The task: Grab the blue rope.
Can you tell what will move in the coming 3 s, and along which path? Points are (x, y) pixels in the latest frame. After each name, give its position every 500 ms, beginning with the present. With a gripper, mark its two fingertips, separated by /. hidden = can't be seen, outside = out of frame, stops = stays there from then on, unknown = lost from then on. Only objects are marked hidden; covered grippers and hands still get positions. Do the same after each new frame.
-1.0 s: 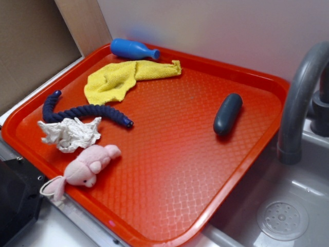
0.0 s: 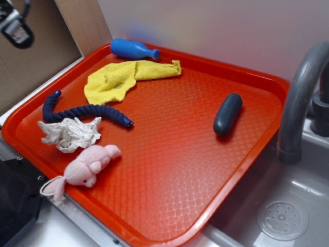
robot's right gripper: (17, 25)/(27, 35) (45, 44)/(60, 61) (65, 72)/(80, 91) (77, 94)/(89, 115) (80, 99)/(89, 119) (83, 103)/(89, 117) (82, 101)/(86, 111)

